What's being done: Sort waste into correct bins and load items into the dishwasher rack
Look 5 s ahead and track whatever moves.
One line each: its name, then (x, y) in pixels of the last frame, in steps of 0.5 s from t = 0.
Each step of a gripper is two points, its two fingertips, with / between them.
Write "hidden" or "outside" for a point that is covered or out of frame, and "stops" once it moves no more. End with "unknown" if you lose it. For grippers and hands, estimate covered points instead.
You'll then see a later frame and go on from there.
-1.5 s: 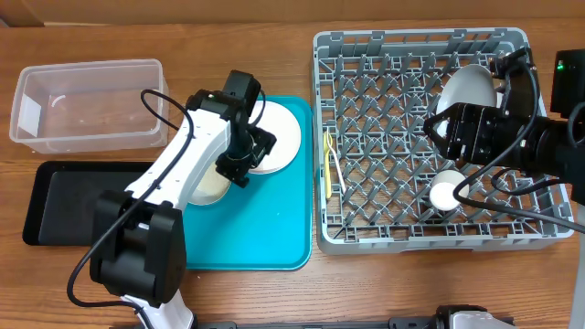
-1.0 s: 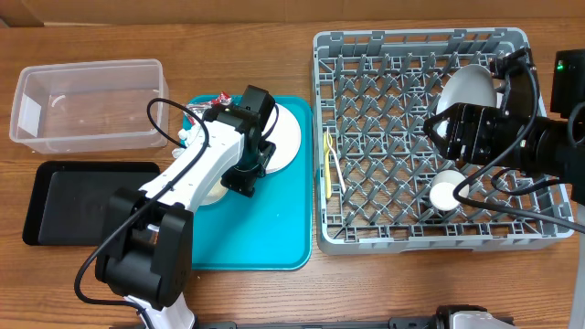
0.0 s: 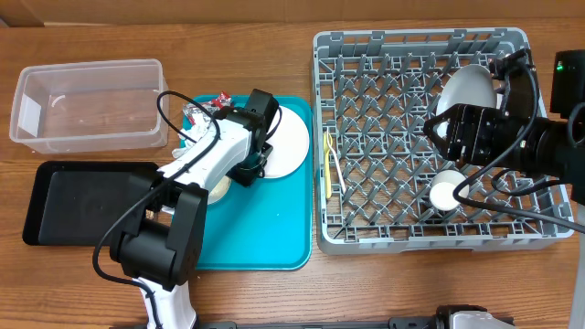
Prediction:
pink plate: (273, 142) (280, 118) (286, 95) (316, 117) (343, 99) (406, 100) (454, 102) (445, 123) stops
robot's left gripper: (248, 173)/(248, 173) (225, 146)/(226, 146) (228, 105)/(228, 105) (253, 114)/(253, 114) (224, 115)/(264, 122) (174, 119)/(239, 126) (175, 120)/(239, 127) (173, 129)/(237, 134) (176, 157)/(233, 152) (219, 170)/(253, 173) (223, 182)/(247, 183)
robot's right gripper: (426, 128)/(462, 133) (427, 129)/(462, 134) (408, 126)/(436, 115) (360, 129)/(374, 111) (385, 104)/(388, 103) (485, 112)/(489, 113) (475, 115)/(479, 115) (455, 111)/(485, 115) (432, 115)/(465, 115) (416, 129)/(446, 131) (415, 128)/(444, 130)

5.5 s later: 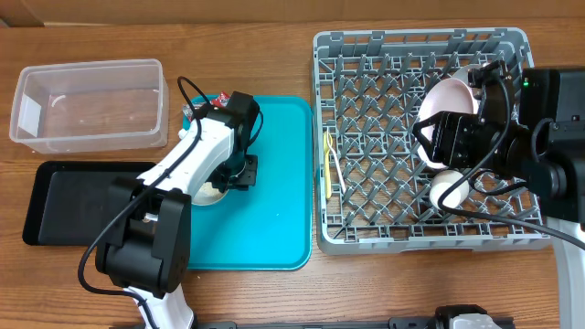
white bowl: (204, 178) (201, 187) (195, 186) (187, 192) (160, 198) (125, 195) (100, 178) (98, 177) (98, 183) (96, 186) (93, 190)
white rice: (207, 178) (203, 189) (197, 188) (189, 194) (162, 200) (126, 198) (100, 185) (101, 196) (104, 210) (102, 216) (101, 221)
robot's left gripper: (229, 187)/(238, 188) (227, 193)/(228, 193) (224, 187)/(224, 187) (215, 196)/(215, 196) (190, 195)/(191, 195) (156, 190)/(156, 190) (117, 158)/(117, 158) (115, 173)/(115, 173) (115, 187)/(115, 187) (104, 189)/(104, 189) (103, 187)/(103, 186)
robot's right gripper: (415, 130)/(443, 132) (416, 134)/(444, 137) (417, 132)/(448, 135) (416, 132)/(449, 135) (416, 136)/(449, 140) (416, 137)/(449, 140) (416, 139)/(449, 142) stops

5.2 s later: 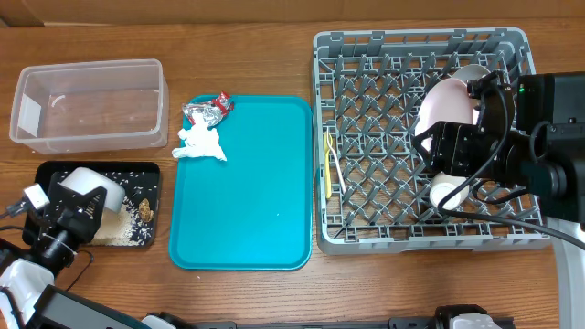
white bowl: (92, 192) (94, 191) (110, 182) (173, 149) (271, 102) (349, 85) (352, 103) (359, 114) (351, 122) (342, 129) (339, 133)
robot's left gripper: (104, 189)/(104, 189) (104, 189)/(104, 188) (108, 187)/(108, 187) (181, 162)/(181, 162) (297, 133)/(297, 133) (357, 106)/(357, 106) (356, 111)/(356, 111) (365, 121)/(366, 121) (349, 116)/(358, 126) (338, 118)/(349, 115) (268, 139)/(303, 129)
robot's right gripper: (416, 142)/(449, 146) (416, 143)/(450, 147) (416, 144)/(450, 148) (412, 142)/(444, 145) (428, 114)/(473, 132) (455, 110)/(497, 135) (456, 115)/(498, 142) (455, 118)/(499, 143) stops

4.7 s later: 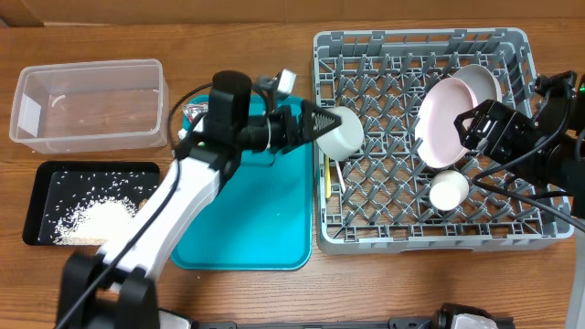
crumpled white napkin: (199, 142) (199, 142) (199, 142) (199, 142) (199, 142) (199, 142) hidden hidden hidden hidden (139, 118)
robot's left gripper: (316, 132)/(338, 121) (208, 151)/(252, 138) (157, 114)/(211, 108) (163, 143)/(211, 138) (171, 167)/(210, 160) (162, 157)/(204, 150) (180, 150)/(221, 148) (202, 172)/(204, 172) (160, 110)/(160, 110) (151, 105)/(189, 100) (205, 98)/(245, 104)
robot's right gripper: (457, 121)/(501, 147) (457, 121)/(501, 147) (456, 125)/(500, 151) (455, 127)/(500, 153) (455, 128)/(500, 154) stops

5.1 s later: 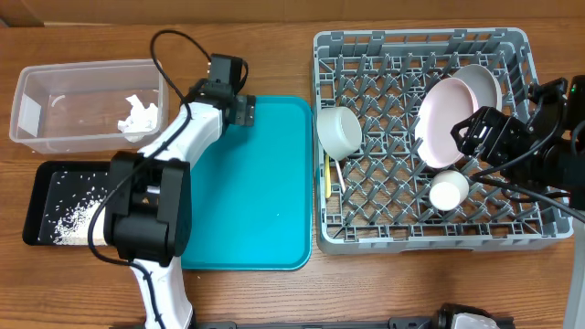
robot's left gripper: (200, 103)/(239, 106) (221, 121)/(222, 121) (190, 85)/(190, 85) (106, 108)/(152, 94) (102, 110)/(165, 100) (126, 138)/(190, 135) (131, 134)/(194, 131) stops
robot's right gripper: (454, 131)/(498, 158) (455, 130)/(500, 156) (455, 131)/(500, 158) (455, 128)/(501, 152) (450, 133)/(499, 145) (453, 151)/(507, 152) (453, 151)/(507, 152) (455, 144)/(510, 143) (432, 166)/(492, 128) (408, 190)/(460, 159) (388, 212)/(434, 184)

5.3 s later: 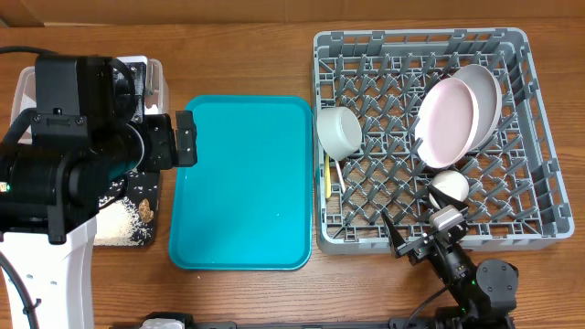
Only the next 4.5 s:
robot's left gripper: (133, 133)/(194, 130) (133, 133)/(194, 130) (133, 133)/(194, 130) (128, 144)/(190, 142) (123, 110)/(187, 109) (138, 123)/(200, 134) (164, 182)/(217, 194) (176, 183)/(226, 197) (181, 189)/(229, 203) (182, 189)/(229, 203)

